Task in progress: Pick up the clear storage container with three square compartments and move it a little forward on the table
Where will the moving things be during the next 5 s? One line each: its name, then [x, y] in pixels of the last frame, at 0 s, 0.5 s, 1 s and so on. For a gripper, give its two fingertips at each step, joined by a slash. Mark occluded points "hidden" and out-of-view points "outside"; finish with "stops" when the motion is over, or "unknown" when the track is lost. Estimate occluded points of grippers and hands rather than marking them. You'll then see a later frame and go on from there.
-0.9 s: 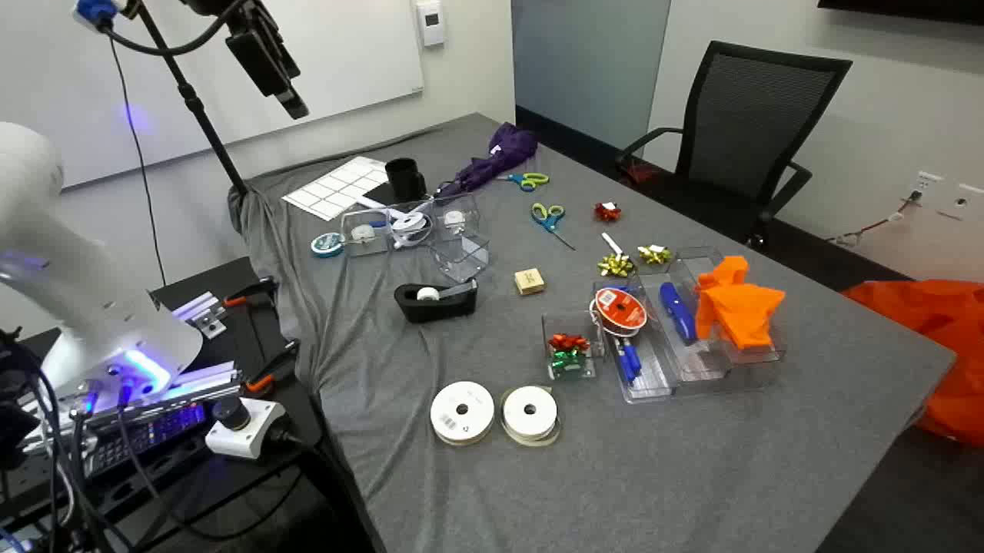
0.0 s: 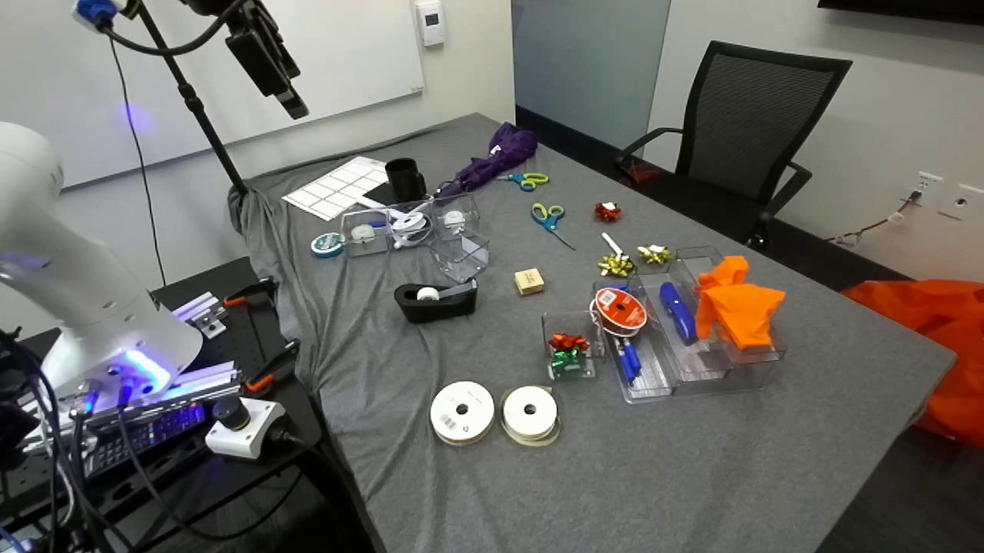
gripper: [302, 111]/[294, 76] [302, 111]/[294, 76] [306, 122]/[299, 91] [329, 153]/[317, 124] [334, 157]/[320, 129] [342, 159]/[334, 133] [359, 202]/[358, 176] [375, 228]/[375, 206] [377, 233]/[377, 210] [368, 244]/[365, 222] [364, 258]/[361, 239]

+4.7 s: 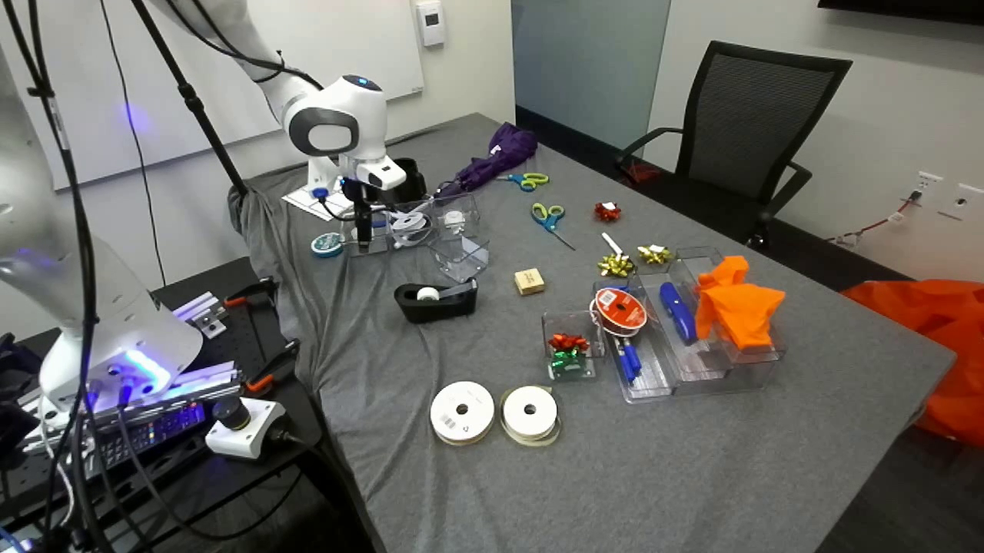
clear three-compartment storage container: [409, 226] [409, 226] [409, 226] [413, 222] [420, 218] [437, 210] [447, 214] [454, 213] [461, 209] [465, 210] [467, 216]
gripper: [366, 250]/[362, 229] [365, 259]/[363, 243] [367, 256]/[366, 251] [370, 251]/[370, 250] [375, 246]/[374, 244] [400, 229]/[399, 228] [410, 233]/[409, 232] [422, 232]/[421, 231] [431, 232]/[430, 231] [437, 232]/[436, 231] [445, 231]/[438, 219]

